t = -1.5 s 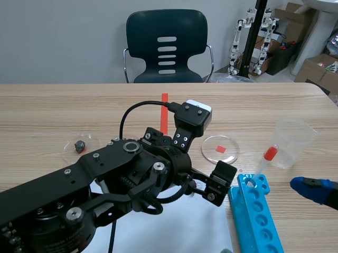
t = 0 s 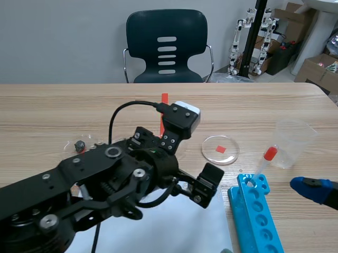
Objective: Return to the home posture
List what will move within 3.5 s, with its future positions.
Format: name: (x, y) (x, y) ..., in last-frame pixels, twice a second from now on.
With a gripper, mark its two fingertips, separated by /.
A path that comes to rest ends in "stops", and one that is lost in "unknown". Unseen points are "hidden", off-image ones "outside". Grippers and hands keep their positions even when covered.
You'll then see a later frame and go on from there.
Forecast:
robot's left gripper: (168, 150)/(208, 170) (109, 147)/(148, 173) (31, 163)/(77, 204) outside/(50, 218) outside/(50, 209) stops

